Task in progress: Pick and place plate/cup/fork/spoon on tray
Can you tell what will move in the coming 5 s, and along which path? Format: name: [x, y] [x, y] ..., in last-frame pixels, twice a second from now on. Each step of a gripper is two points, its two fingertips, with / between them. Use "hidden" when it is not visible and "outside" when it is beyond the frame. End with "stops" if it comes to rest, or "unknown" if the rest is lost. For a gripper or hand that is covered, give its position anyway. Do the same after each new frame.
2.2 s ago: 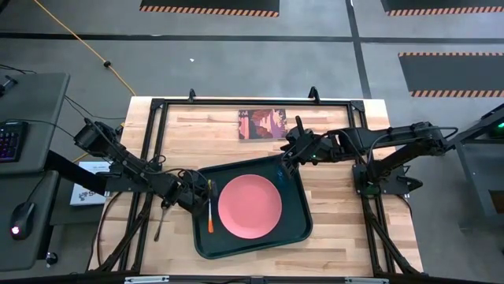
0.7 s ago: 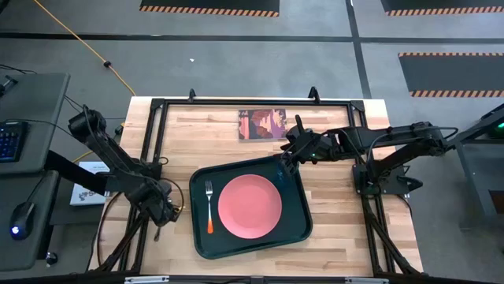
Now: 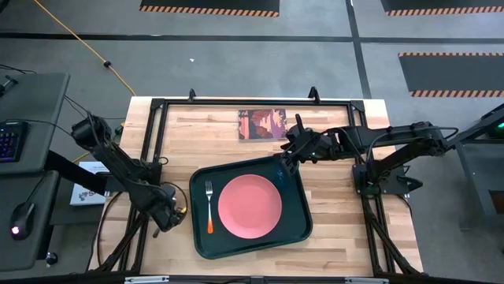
black spoon: [162, 219] [177, 201] [214, 181] [238, 193] [241, 188] [246, 178] [252, 168] [256, 160] [255, 160] [254, 153] [253, 131]
robot's left gripper: [166, 212]/[167, 212] [180, 198]/[180, 198] [216, 191]/[216, 191] [242, 190]/[241, 190] [245, 185]/[244, 185] [248, 177]/[246, 178] [252, 149]/[251, 154] [252, 153]/[252, 161] [258, 159]/[260, 166] [259, 160]/[259, 160] [251, 133]/[251, 133]
robot's right gripper: [274, 155]/[280, 148] [270, 162]/[274, 154] [249, 178]/[249, 167] [246, 174]/[244, 163] [248, 173]/[247, 167] [257, 169]/[257, 169] [273, 158]/[273, 158] [273, 146]/[273, 146] [270, 148]/[270, 148] [273, 148]/[274, 147] [302, 141]/[306, 132]

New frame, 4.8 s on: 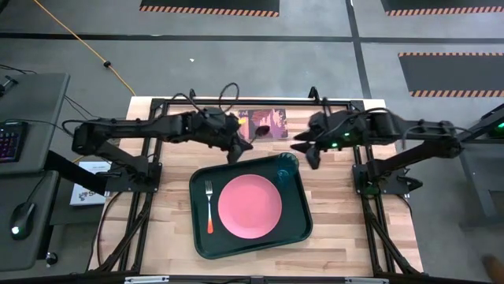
black spoon: [252, 140] [254, 116] [252, 128] [251, 133] [255, 133] [264, 133] [248, 146] [243, 149] [243, 149] [235, 144] [205, 170]
robot's left gripper: [252, 146]/[252, 146] [256, 122]/[256, 122] [259, 132]/[259, 132] [256, 137]/[256, 137] [256, 139]/[257, 140] [236, 115]/[239, 119] [238, 120]/[240, 128] [239, 123]/[242, 130] [242, 131]/[242, 132] [235, 128]/[235, 128] [206, 153]/[206, 153]
robot's right gripper: [290, 146]/[293, 139] [301, 130]/[307, 121] [261, 123]/[264, 114] [249, 124]/[250, 117] [258, 110]/[258, 110] [264, 118]/[264, 118] [246, 130]/[246, 130] [241, 134]/[241, 134] [241, 135]/[241, 135] [244, 135]/[245, 133] [265, 132]/[269, 125]

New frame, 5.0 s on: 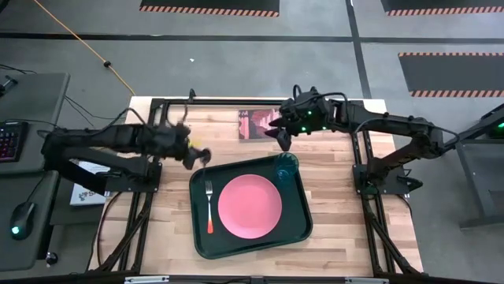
black spoon: [205, 170] [197, 207] [200, 209] stops
robot's left gripper: [206, 153]/[206, 153] [197, 187]/[197, 187] [197, 190]/[197, 190] [202, 190]/[202, 190] [202, 188]/[202, 188] [207, 192]/[207, 192] [207, 192]/[207, 192] [201, 185]/[201, 185] [200, 190]/[200, 190] stops

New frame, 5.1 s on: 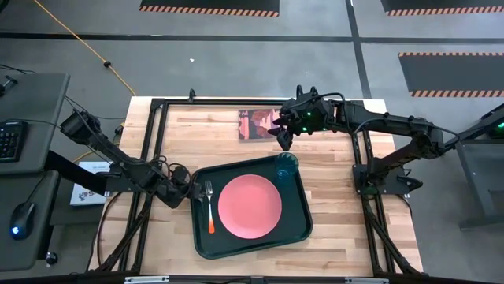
robot's left gripper: [199, 192]/[200, 192] [193, 188]/[198, 189] [191, 185]/[196, 186] [198, 181]/[201, 182] [199, 139]/[199, 140] [194, 127]/[194, 127] [200, 139]/[200, 139] [198, 146]/[198, 146] stops
robot's right gripper: [268, 131]/[273, 124] [268, 131]/[273, 124] [268, 131]/[273, 124] [268, 130]/[272, 123] [286, 125]/[290, 117] [292, 139]/[292, 139] [294, 142]/[294, 142] [298, 145]/[298, 145] [311, 145]/[311, 145] [314, 149]/[314, 149] [317, 154]/[317, 154]

